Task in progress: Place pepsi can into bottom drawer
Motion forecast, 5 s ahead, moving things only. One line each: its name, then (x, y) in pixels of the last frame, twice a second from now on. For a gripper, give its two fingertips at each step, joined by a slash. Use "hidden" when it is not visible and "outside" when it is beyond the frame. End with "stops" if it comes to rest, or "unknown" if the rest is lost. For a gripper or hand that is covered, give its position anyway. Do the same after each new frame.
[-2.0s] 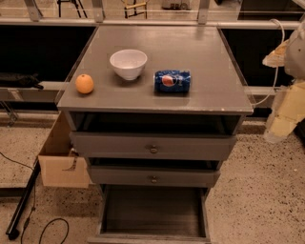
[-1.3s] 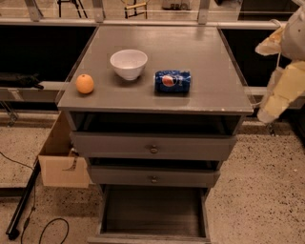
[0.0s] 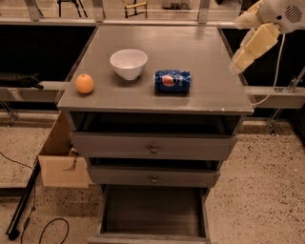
robot gripper with yellow fingers: (233, 71)/(235, 23) (220, 63)/(228, 22) (202, 50)/(210, 28) (193, 55)/(203, 34) (184, 61)/(196, 40) (175, 68)/(188, 47) (165, 79)/(178, 58) (166, 88)/(177, 67) (165, 87)/(175, 70) (167, 84)/(174, 73) (167, 83)/(173, 74)

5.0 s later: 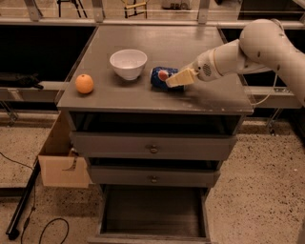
blue pepsi can: (168, 79) (168, 79) (168, 80) (177, 79) (185, 78) (200, 101) (206, 104) (203, 113) (202, 138) (204, 156) (209, 182)
robot gripper with yellow fingers: (167, 83)/(173, 74) (167, 83)/(173, 74) (168, 83)/(173, 74) (176, 83)/(182, 73) (185, 83)/(192, 72) (201, 108)/(207, 94) (206, 111)/(213, 95) (203, 120)/(212, 105) (200, 147)/(214, 132) (201, 165)/(215, 149) (207, 193)/(221, 175)

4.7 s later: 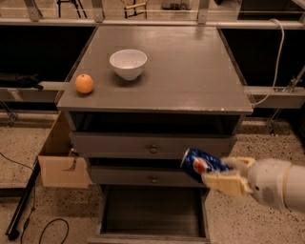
blue pepsi can: (206, 168) (211, 189) (206, 196) (194, 189) (190, 186) (185, 184) (184, 183) (186, 182) (186, 182) (185, 183) (181, 188)
robot gripper with yellow fingers: (203, 179)/(217, 161) (208, 200)/(223, 182) (203, 207)/(218, 190) (191, 198)/(205, 183) (187, 195)/(200, 181) (183, 193)/(195, 181) (183, 191)/(194, 180) (184, 190)/(195, 179) (184, 190)/(195, 178) (183, 190)/(193, 178) (179, 195)/(190, 183)

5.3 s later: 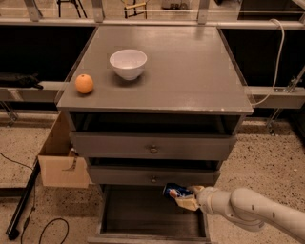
blue pepsi can: (178, 194) (175, 196) (171, 199) (167, 204) (163, 209) (161, 204) (159, 200) (157, 202) (157, 206) (160, 209) (162, 209)
robot gripper with yellow fingers: (176, 201)/(186, 189) (173, 202)/(182, 190) (169, 205)/(178, 193) (166, 210)/(175, 198) (162, 214)/(171, 202) (160, 209)/(168, 198) (158, 204)/(166, 194) (156, 206)/(164, 195) (157, 211)/(165, 200) (159, 214)/(167, 203) (162, 213)/(169, 203)

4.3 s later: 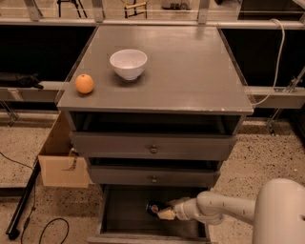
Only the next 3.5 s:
blue pepsi can: (159, 210) (161, 209) (164, 208) (166, 208) (166, 208) (166, 208) (168, 209) (169, 210)
robot gripper with yellow fingers: (158, 214)/(166, 203) (161, 213)/(168, 203) (163, 212)/(171, 202) (165, 211)/(172, 202) (165, 211)/(172, 202) (165, 212)/(172, 202) (164, 214)/(172, 201) (162, 218)/(170, 199)

